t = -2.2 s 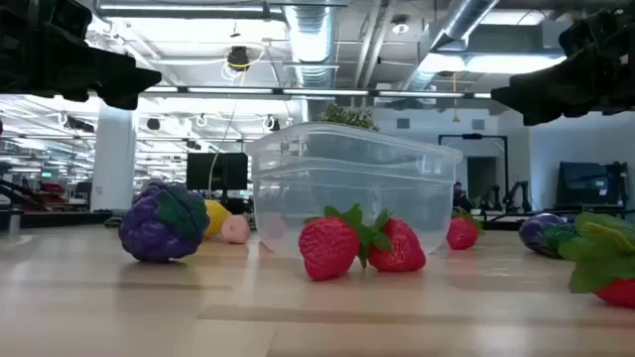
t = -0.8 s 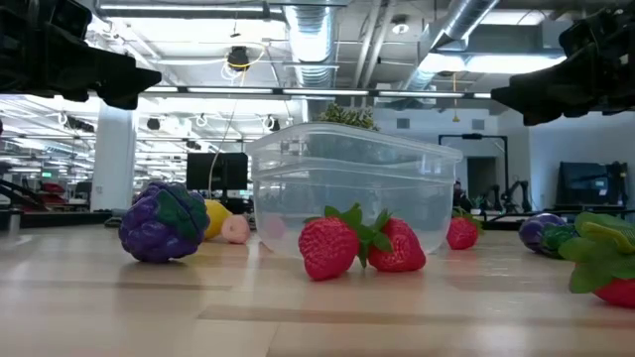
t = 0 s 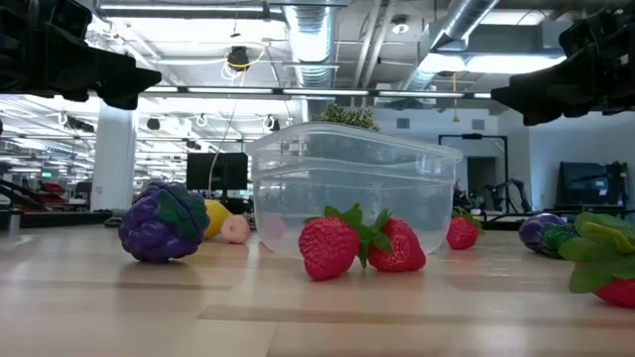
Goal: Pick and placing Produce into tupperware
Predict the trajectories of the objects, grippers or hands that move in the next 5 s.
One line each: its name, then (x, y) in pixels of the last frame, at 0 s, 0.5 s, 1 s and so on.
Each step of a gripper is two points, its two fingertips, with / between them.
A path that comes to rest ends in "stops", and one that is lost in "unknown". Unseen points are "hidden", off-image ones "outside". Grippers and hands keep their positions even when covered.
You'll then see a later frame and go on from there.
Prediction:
robot's left gripper: (159, 79)/(135, 67) (159, 79)/(134, 67) (159, 79)/(134, 67) (159, 79)/(135, 67) (159, 79)/(135, 67) (159, 79)/(135, 67) (161, 75)/(138, 74) (170, 78)/(160, 92) (151, 58)/(121, 56) (135, 54)/(92, 34) (159, 79)/(135, 63)
robot's right gripper: (511, 83)/(492, 96) (511, 83)/(492, 96) (511, 83)/(492, 96) (511, 83)/(492, 96) (511, 83)/(492, 96) (511, 83)/(492, 96) (512, 65)/(492, 86) (510, 63)/(492, 91) (509, 80)/(492, 103) (505, 89)/(489, 108) (505, 89)/(489, 109)

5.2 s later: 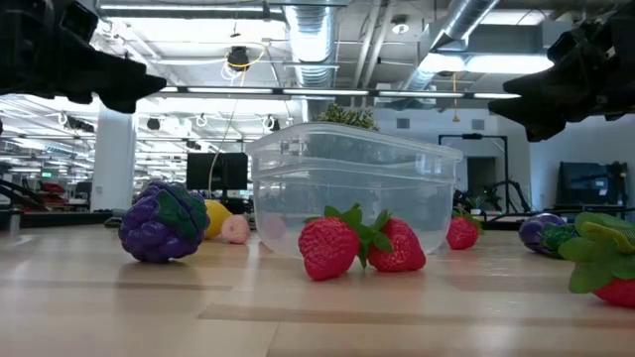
yellow toy lemon half: (211, 219) (211, 219) (211, 219) (211, 219) (211, 219) (211, 219) (217, 219) (221, 219) stops
robot's left gripper: (165, 85)/(146, 74) (175, 136)/(163, 130) (197, 151)/(188, 150) (201, 174)/(194, 176) (211, 181)/(205, 182) (213, 182)/(206, 182) (212, 212)/(205, 217) (221, 221)/(211, 226) (227, 219)/(211, 226) (237, 216)/(223, 222) (234, 219)/(220, 224)
robot's right gripper: (505, 89)/(489, 109) (505, 89)/(490, 109) (506, 88)/(490, 109) (504, 100)/(489, 119) (502, 124)/(488, 143) stops

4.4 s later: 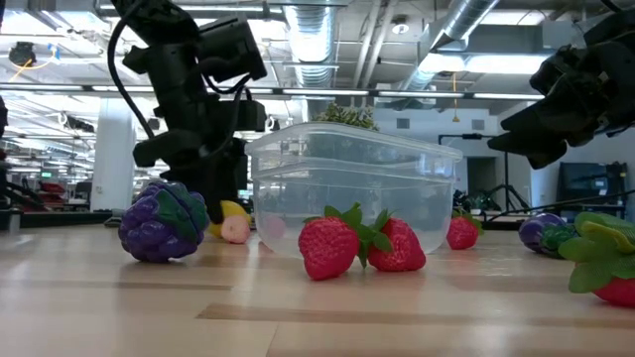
yellow toy lemon half: (227, 219) (225, 219) (226, 219) (226, 219) (226, 219) (229, 217) (232, 169) (254, 109) (289, 97) (329, 96) (349, 106)
robot's left gripper: (236, 216)/(221, 223) (234, 219)/(221, 223) (229, 220)/(218, 225) (230, 220)/(218, 225) (229, 220)/(217, 225) (234, 218)/(224, 223) (243, 173)/(234, 174) (266, 111)/(254, 103) (300, 85)/(287, 75) (345, 99)/(331, 90) (369, 102)/(357, 97)

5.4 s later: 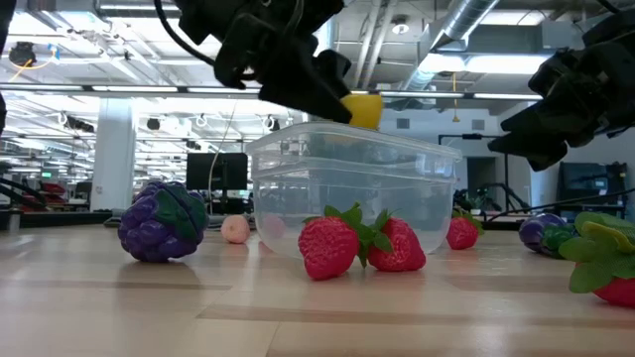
yellow toy lemon half: (358, 116) (336, 142) (317, 157) (319, 178) (325, 203) (329, 217) (326, 217) stops
robot's left gripper: (366, 120)/(351, 120) (342, 147)/(321, 147) (321, 161)/(296, 160) (328, 156)/(303, 154) (324, 124)/(299, 117) (237, 94)/(204, 76) (178, 73)/(146, 65) (185, 141)/(163, 145) (181, 148)/(138, 150) (197, 158)/(150, 155) (198, 160)/(152, 156)
robot's right gripper: (502, 128)/(489, 148) (503, 129)/(489, 148) (503, 130)/(490, 149) (503, 130)/(490, 149) (503, 130)/(490, 149) (504, 132)/(489, 150) (503, 128)/(487, 144) (522, 64)/(493, 86) (555, 34)/(513, 62) (555, 36)/(513, 64) (556, 41)/(514, 69)

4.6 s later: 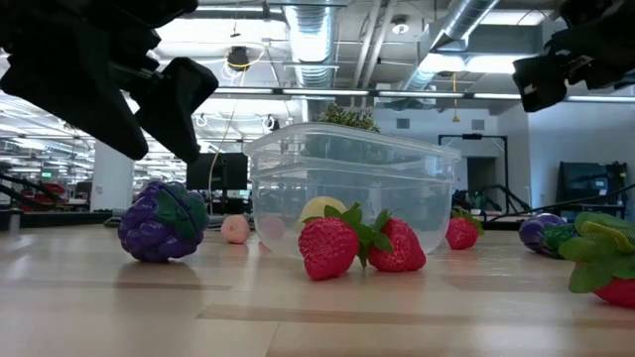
robot's left gripper: (196, 159)/(147, 156) (199, 162)/(154, 159) (196, 190)/(147, 191) (200, 200)/(152, 198) (195, 204)/(148, 193) (195, 209)/(149, 200) (198, 211)/(159, 199) (214, 209)/(168, 194) (206, 252)/(152, 247) (202, 252)/(158, 247) (201, 251)/(161, 247)
robot's right gripper: (556, 41)/(514, 69) (556, 41)/(514, 69) (555, 42)/(514, 70) (556, 48)/(514, 75) (556, 48)/(515, 75) (556, 48)/(514, 75) (556, 48)/(514, 75) (552, 50)/(512, 77) (553, 58)/(513, 84) stops

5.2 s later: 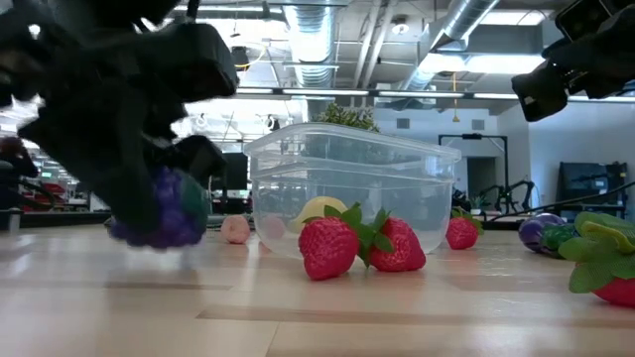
purple toy grape bunch: (160, 208) (215, 135) (271, 61) (321, 68) (331, 95) (329, 110) (326, 115) (325, 181) (329, 218) stops
robot's left gripper: (195, 238)/(153, 228) (242, 97)/(215, 66) (304, 68)/(294, 49) (349, 80)/(343, 65) (359, 109)/(353, 97) (354, 120)/(349, 110) (348, 129)/(342, 119) (346, 134)/(338, 121) (347, 132)/(337, 122) (311, 103)/(295, 81) (255, 61)/(234, 23)
robot's right gripper: (553, 59)/(513, 85) (553, 59)/(513, 84) (553, 58)/(513, 84) (553, 59)/(513, 84) (554, 63)/(514, 88) (554, 63)/(514, 88) (554, 63)/(514, 88) (554, 62)/(514, 88) (553, 96)/(518, 120) (566, 132)/(532, 145) (559, 136)/(516, 136)

